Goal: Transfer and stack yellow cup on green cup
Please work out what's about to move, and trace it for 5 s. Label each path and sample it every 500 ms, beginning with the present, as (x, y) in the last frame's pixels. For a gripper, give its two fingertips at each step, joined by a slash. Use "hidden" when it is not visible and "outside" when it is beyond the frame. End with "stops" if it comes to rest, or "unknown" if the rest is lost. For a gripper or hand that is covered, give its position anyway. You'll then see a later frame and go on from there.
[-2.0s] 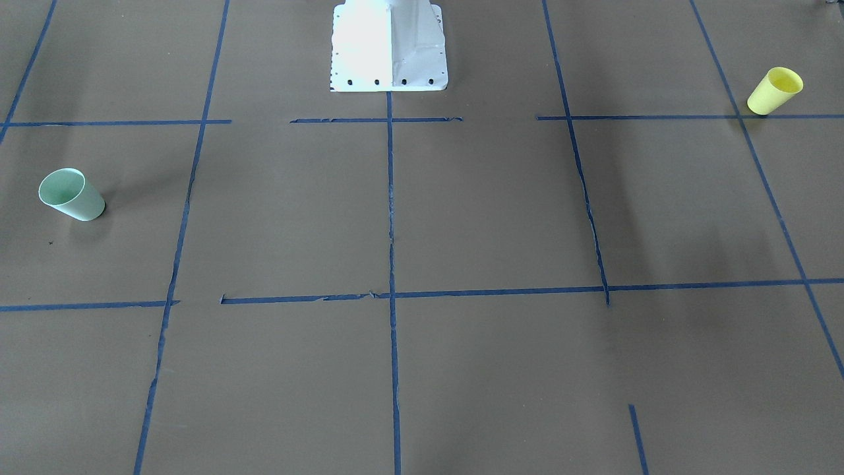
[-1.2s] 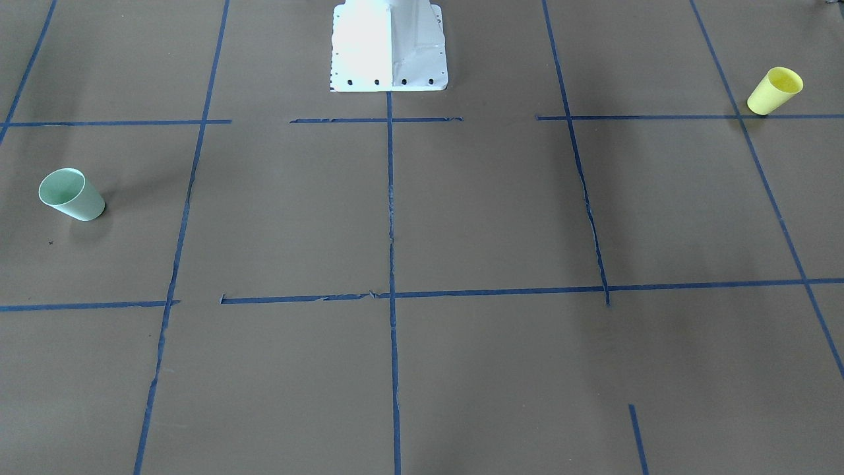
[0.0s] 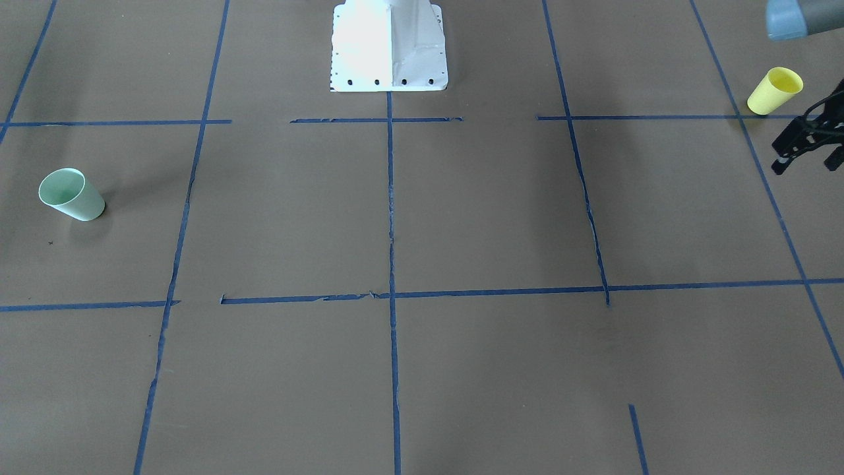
yellow cup: (774, 91) hidden hidden hidden (774, 91) (774, 91) (774, 91) (776, 90) (782, 87) (790, 83) (829, 89)
robot's left gripper: (817, 171)/(769, 177) (791, 158)/(753, 180) (801, 137)/(776, 169) (788, 101)/(781, 138) (751, 74)/(758, 107) (753, 72)/(763, 101) (762, 79)/(772, 107) (775, 80)/(785, 108) (784, 82)/(793, 108) (794, 80)/(802, 103) (836, 79)/(843, 104)

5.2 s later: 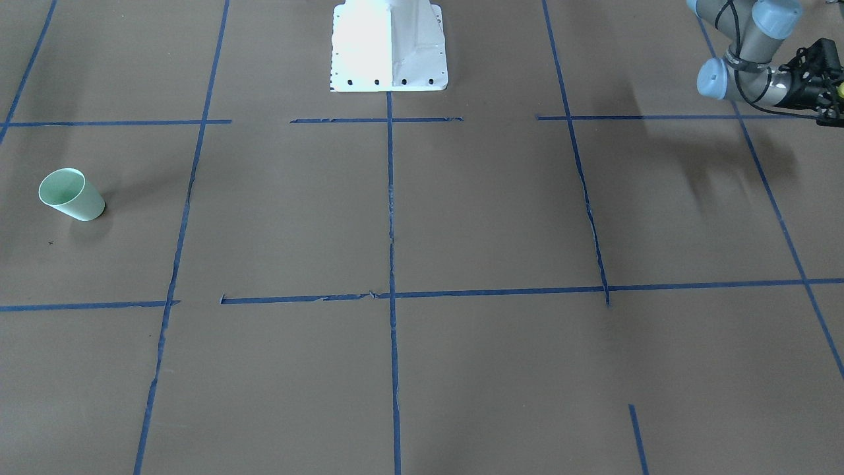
yellow cup: (843, 91) hidden hidden hidden (831, 296) (739, 285) (601, 268) (463, 252) (432, 242) (401, 232) (400, 232)
robot's left gripper: outside outside outside outside outside (743, 321)/(682, 316) (563, 285)/(507, 281) (487, 283)/(435, 285) (439, 266)/(390, 271) (426, 260)/(379, 264) (420, 257)/(375, 261)
robot's right gripper: outside outside outside outside outside outside outside outside (58, 187)/outside (188, 201)/(121, 205) (318, 251)/(244, 250)

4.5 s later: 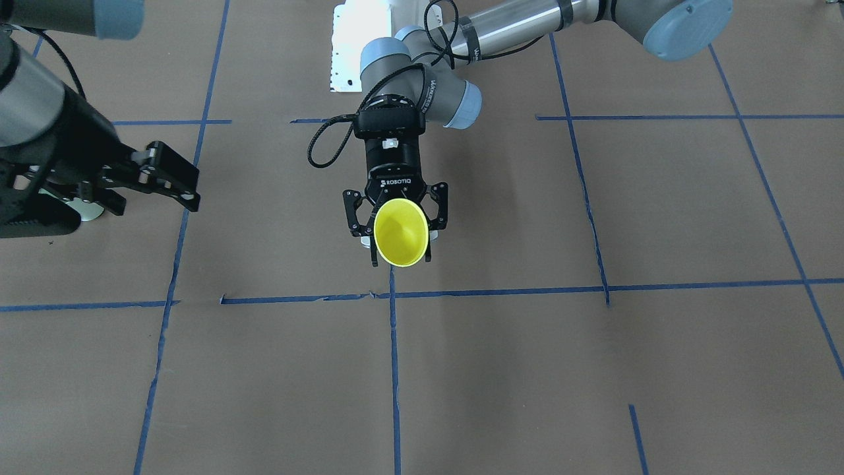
yellow cup: (401, 232) (400, 232) (400, 232) (399, 232) (399, 232) (398, 232) (399, 231) (400, 230) (404, 230) (413, 231) (338, 240)
robot's left gripper: (426, 260)/(379, 264) (420, 257)/(375, 261) (420, 258)/(375, 262) (421, 258)/(376, 262) (421, 258)/(376, 262) (421, 258)/(376, 261) (421, 258)/(376, 261) (430, 259)/(382, 263) (438, 254)/(378, 260) (444, 256)/(386, 262) (454, 259)/(395, 265)
robot's right gripper: (188, 201)/(121, 205) (318, 251)/(244, 250) (386, 243)/(314, 246) (392, 231)/(330, 238) (382, 231)/(334, 238) (385, 226)/(347, 232) (374, 228)/(360, 230) (368, 230)/(362, 231) (367, 230)/(364, 231) (372, 223)/(369, 224) (326, 233)/(323, 233)

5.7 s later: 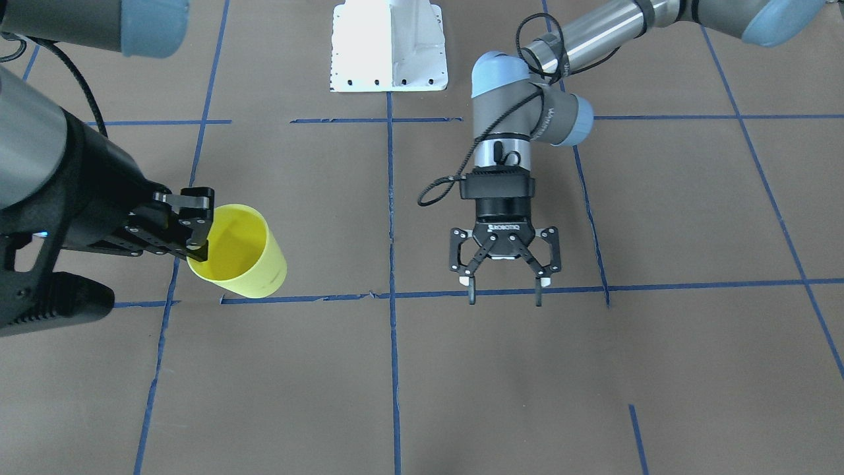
yellow cup: (239, 252) (179, 212) (127, 175) (87, 140) (64, 154) (47, 165) (42, 170) (46, 175) (53, 180) (59, 184) (63, 187)
robot's left gripper: (536, 305)/(475, 304) (612, 316)/(551, 312) (657, 283)/(600, 274) (728, 240)/(670, 227) (748, 207)/(690, 196) (748, 205)/(690, 194) (748, 205)/(689, 193) (747, 205)/(688, 193) (748, 206)/(689, 194) (780, 213)/(719, 199) outside/(812, 199)
robot's right gripper: (203, 247)/(200, 248) (133, 213)/(131, 213) (95, 174)/(93, 174) (61, 138)/(58, 139) (31, 150)/(28, 150) (23, 164)/(20, 164) (19, 168)/(17, 168) (22, 170)/(18, 170) (42, 162)/outside outside outside

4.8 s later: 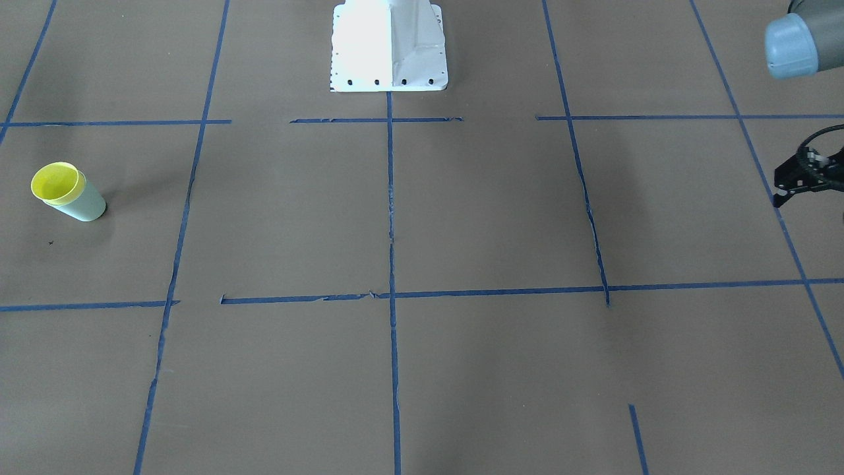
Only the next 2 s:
robot's left gripper: (841, 220)/(777, 203) outside outside outside outside

